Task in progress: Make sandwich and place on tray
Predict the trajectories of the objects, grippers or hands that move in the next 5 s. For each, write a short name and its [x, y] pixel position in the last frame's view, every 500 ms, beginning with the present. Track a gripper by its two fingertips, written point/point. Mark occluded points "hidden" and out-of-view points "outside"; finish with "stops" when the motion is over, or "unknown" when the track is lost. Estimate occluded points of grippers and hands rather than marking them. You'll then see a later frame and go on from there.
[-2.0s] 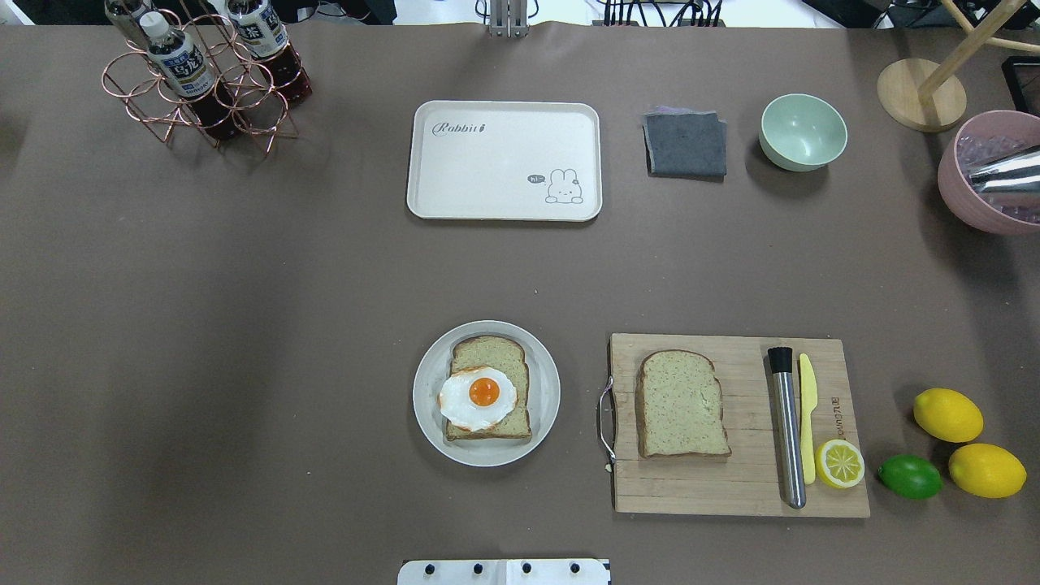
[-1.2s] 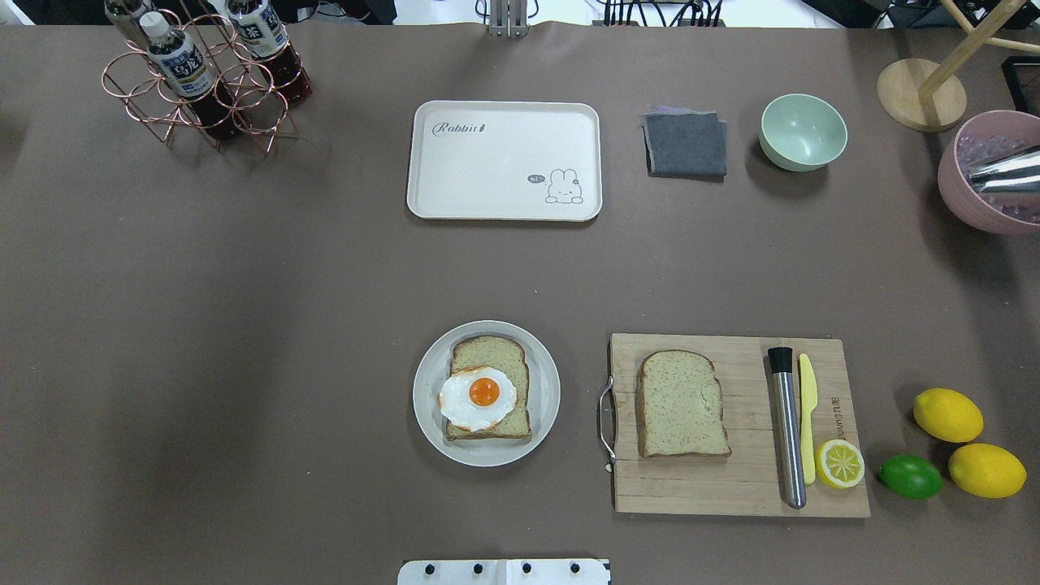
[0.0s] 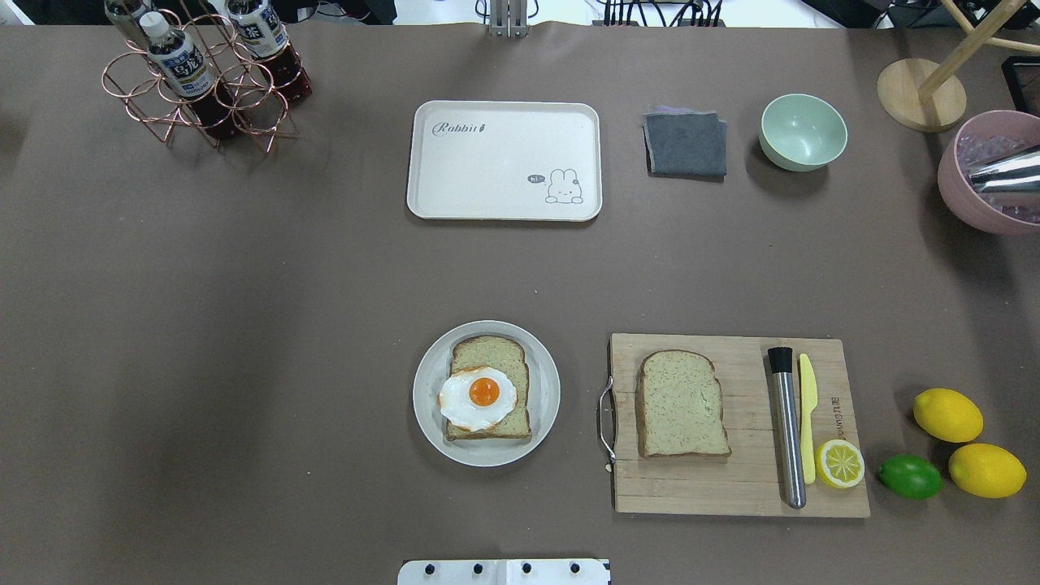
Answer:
robot's left gripper: outside outside outside outside outside outside outside outside outside/[13, 170] [61, 174]/[120, 167] [173, 181]/[232, 168]
robot's right gripper: outside outside outside outside outside outside outside outside outside [1016, 167]/outside [961, 176]/[1024, 174]

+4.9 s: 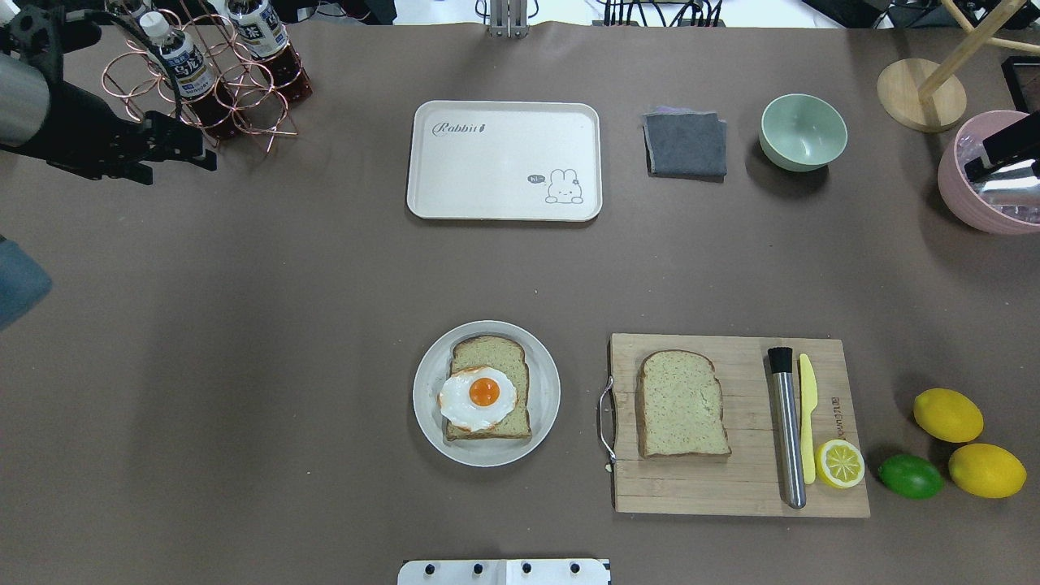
plain bread slice: [682, 403] [682, 403] [682, 403] [682, 403] [682, 403] [682, 403] [680, 403] [665, 403] [645, 396] [588, 380] [527, 383]
robot's left gripper: [155, 178]/[215, 166] [221, 194]/[281, 180] [228, 193]/[288, 179] [228, 192]/[288, 178] [228, 192]/[288, 178] [227, 193]/[287, 179] stops
robot's right gripper: [968, 176]/[1031, 173] [851, 205]/[911, 212] [749, 273]/[807, 280] [706, 325]/[762, 332] [701, 373]/[752, 375] [693, 401]/[740, 401] [691, 412]/[725, 412] [695, 407]/[705, 407] [678, 400]/[683, 400] [626, 383]/[628, 383] [561, 389]/[563, 389]

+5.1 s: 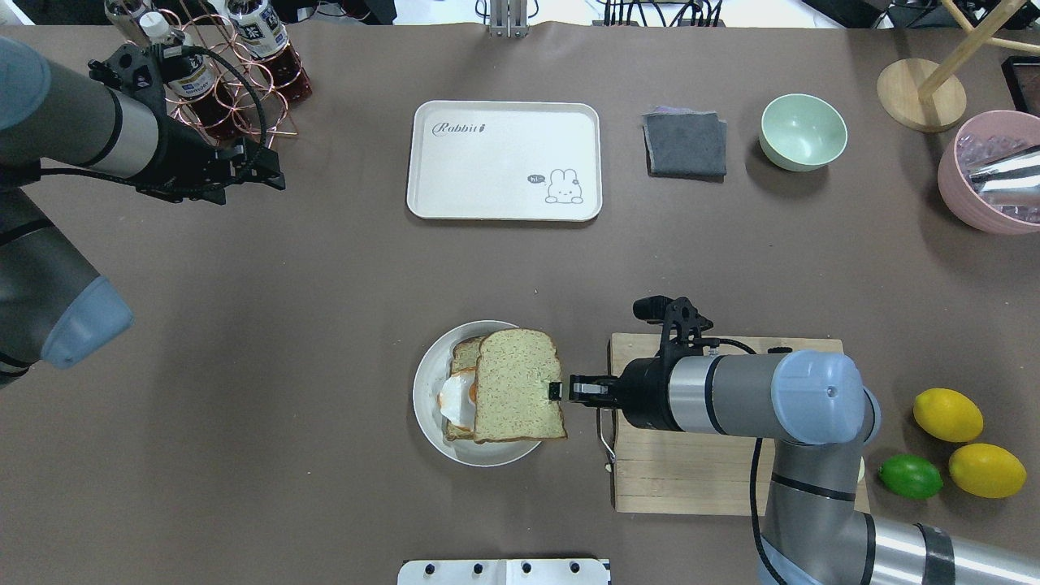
plain bread slice: [518, 385] [496, 382] [483, 380] stops
robot's left gripper: [225, 197]/[280, 184] [224, 198]/[279, 185] [227, 197]/[282, 184] [234, 193]/[292, 179] [293, 230]/[351, 215] [363, 292]/[410, 283] [396, 347]/[437, 341] [399, 358]/[434, 354] [399, 367]/[429, 364] [410, 388]/[435, 385] [424, 389]/[426, 389]
robot's right gripper: [554, 390]/[556, 390] [521, 386]/[524, 387] [512, 382]/[526, 383] [508, 349]/[555, 358] [552, 302]/[602, 318] [621, 245]/[670, 268] [644, 238]/[692, 262] [647, 236]/[695, 260] stops

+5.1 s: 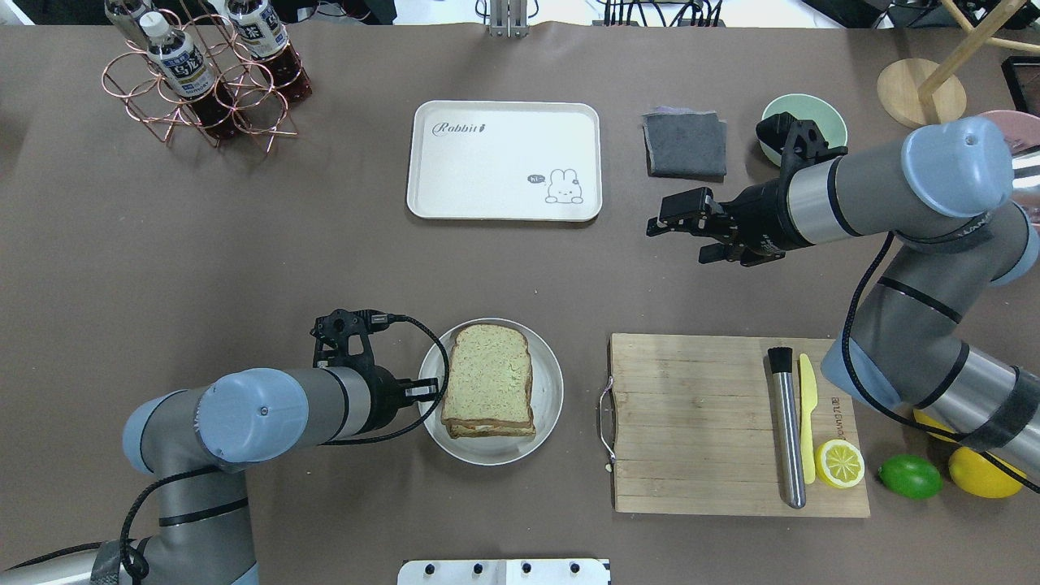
plain bread slice: [489, 377] [490, 339] [495, 239] [500, 166] [497, 132] [499, 134] [503, 141] stops
bread slice: [492, 387] [494, 352] [502, 259] [511, 186] [508, 150] [509, 152] [512, 159] stops
fried egg: hidden [483, 351] [492, 264] [502, 191] [500, 155] [501, 157] [504, 163] stops
round white plate: [491, 392] [491, 355] [499, 258] [508, 181] [505, 144] [505, 146] [507, 154] stops
robot's left gripper: [424, 387]/[426, 387] [424, 363]/[426, 363] [425, 278]/[427, 277] [451, 213]/[452, 211] [451, 179]/[452, 177] [455, 183]/[456, 181] [462, 187]/[463, 185] [457, 186]/[461, 182] [420, 182]/[450, 153] [348, 175]/[387, 138] [217, 184]/[268, 152]
robot's right gripper: [650, 231]/[699, 255] [651, 230]/[700, 255] [685, 229]/[733, 253] [710, 223]/[757, 248] [713, 220]/[760, 245] [711, 220]/[759, 245] [712, 220]/[759, 245] [711, 220]/[759, 245] [712, 216]/[759, 241] [739, 195]/[786, 224] [828, 188]/[875, 210]

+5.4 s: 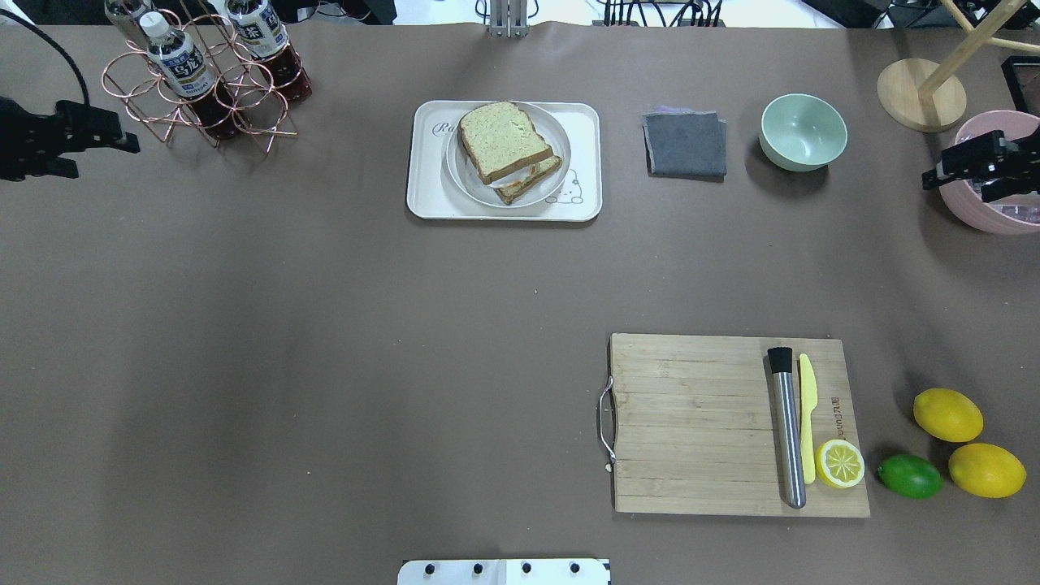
robot's left gripper: [72, 170]/[130, 148] outside outside outside outside outside outside outside outside outside outside
robot's right gripper: [934, 183]/[991, 193] outside outside outside outside stops

